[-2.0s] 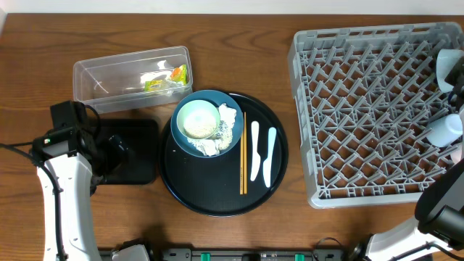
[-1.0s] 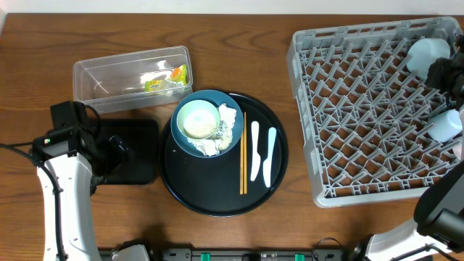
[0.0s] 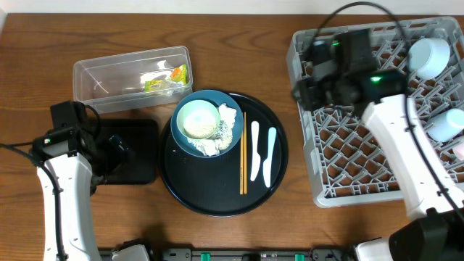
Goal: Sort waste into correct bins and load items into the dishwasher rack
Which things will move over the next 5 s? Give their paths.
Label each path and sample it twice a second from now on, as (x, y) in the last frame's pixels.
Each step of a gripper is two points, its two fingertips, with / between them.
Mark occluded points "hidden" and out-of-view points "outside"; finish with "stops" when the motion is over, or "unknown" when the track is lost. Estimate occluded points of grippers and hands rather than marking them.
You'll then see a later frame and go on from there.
pale green bowl: (198, 120) (198, 120) (198, 120) (198, 120) (198, 120) (188, 120) (175, 121) (162, 122) (132, 133) (114, 127) (118, 124)
robot's left gripper: (96, 184)/(126, 158) (105, 173)/(137, 150) (165, 124)/(200, 119) (204, 122)/(232, 124) (213, 129)/(221, 130) (214, 126)/(215, 126) (211, 117)/(212, 117) (183, 120)/(184, 120) (135, 120)/(136, 119) (107, 114)/(107, 113) (107, 113)/(106, 112)
robot's right gripper: (290, 94)/(305, 88) (301, 114)/(315, 113) (300, 135)/(313, 134) (300, 142)/(313, 141) stops

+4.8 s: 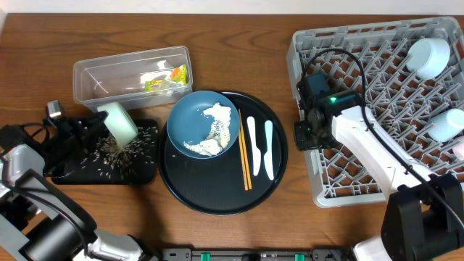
pale green bowl: (118, 124) (118, 124) (118, 124) (119, 126) (119, 124) (143, 124) (176, 134) (213, 157) (243, 176) stops
robot's left gripper: (107, 114)/(107, 113) (106, 112)/(106, 112) (107, 114)/(107, 113) (108, 115)/(108, 115) (108, 114)/(108, 114) (122, 110)/(122, 110) (204, 134)/(204, 134) (251, 165)/(252, 165) (244, 164)/(261, 168) (169, 153)/(192, 149) (135, 159)/(159, 147)
robot's right gripper: (300, 144)/(313, 143) (300, 144)/(313, 143) (300, 144)/(313, 143) (300, 145)/(313, 144) (300, 145)/(313, 144) (300, 145)/(314, 145) (300, 146)/(314, 145) (304, 134)/(317, 134) (304, 129)/(320, 129) (272, 144)/(288, 138) (255, 169)/(269, 162)

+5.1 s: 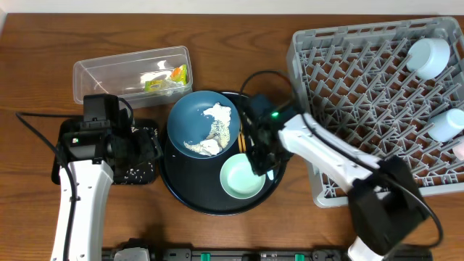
pale green bowl: (243, 176) (264, 142) (297, 96) (407, 22) (445, 35) (431, 52) (395, 77) stops
robot's left gripper: (135, 159)/(159, 147) (135, 160)/(159, 148) (135, 160)/(159, 148) (135, 160)/(159, 148) (135, 160)/(159, 148) (135, 160)/(159, 148) (135, 159)/(159, 147) (135, 160)/(159, 147) (142, 142)/(167, 132) (191, 137)/(215, 136) (211, 145)/(212, 145)
robot's right gripper: (254, 173)/(266, 167) (265, 169)/(265, 169) (334, 84)/(334, 84) (441, 31)/(441, 31) (456, 51)/(456, 51) (440, 63)/(440, 63) (392, 85)/(412, 83) (371, 80)/(402, 83) (306, 105)/(330, 104) (304, 112)/(327, 111) (304, 112)/(327, 112)

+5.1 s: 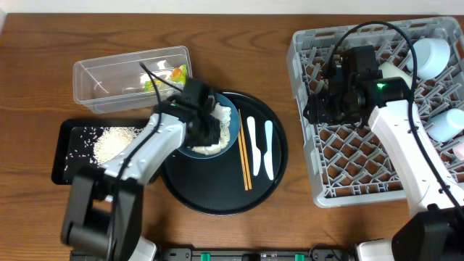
crumpled white tissue: (219, 113) (219, 113) (219, 113) (219, 113) (219, 113) hidden hidden hidden hidden (133, 96) (133, 96)
robot's left gripper: (211, 138)/(212, 138) (162, 78)/(163, 78) (140, 73)/(164, 65) (205, 91)/(225, 90) (211, 112)/(228, 111) (216, 119)/(216, 119) (184, 80)/(185, 80) (134, 75)/(157, 66) (193, 108)/(222, 105) (195, 145)/(222, 145) (180, 158)/(205, 156)

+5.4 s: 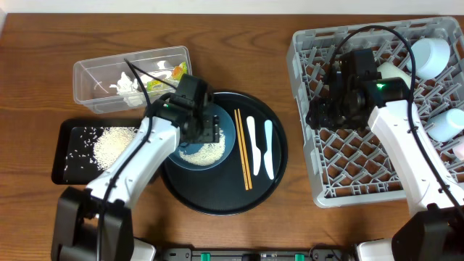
dark blue deep plate: (199, 136) (198, 136) (196, 136) (190, 140) (173, 134) (139, 128) (109, 128) (103, 119) (103, 117) (104, 123) (108, 123)
robot's left gripper: (191, 133)/(217, 132) (221, 146)/(246, 152) (214, 153)/(235, 158) (222, 154)/(222, 154) (219, 136)/(220, 137) (166, 118)/(167, 118) (128, 109)/(128, 109) (97, 103)/(96, 103) (94, 102)/(94, 102) (96, 107)/(96, 106) (97, 107)/(97, 107)

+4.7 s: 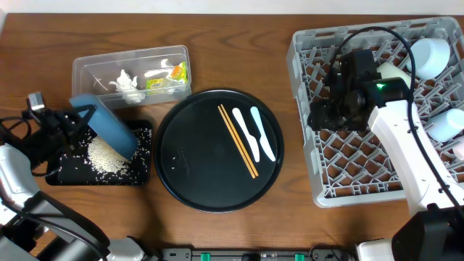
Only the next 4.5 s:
dark blue deep plate: (104, 125) (114, 122) (180, 134) (202, 152) (209, 153) (208, 152) (201, 159) (212, 151) (288, 64) (367, 19)
robot's left gripper: (95, 107)/(95, 107) (107, 103)/(107, 103) (197, 129)/(197, 129) (221, 148)/(233, 151) (159, 140)/(179, 138) (121, 151)/(140, 140) stops
robot's right gripper: (309, 122)/(331, 122) (309, 122)/(332, 122) (309, 122)/(332, 122) (311, 120)/(334, 119) (271, 107)/(296, 100) (231, 139)/(250, 131) (232, 146)/(232, 146) (243, 133)/(243, 133) (344, 42)/(344, 42) (427, 20)/(427, 20)

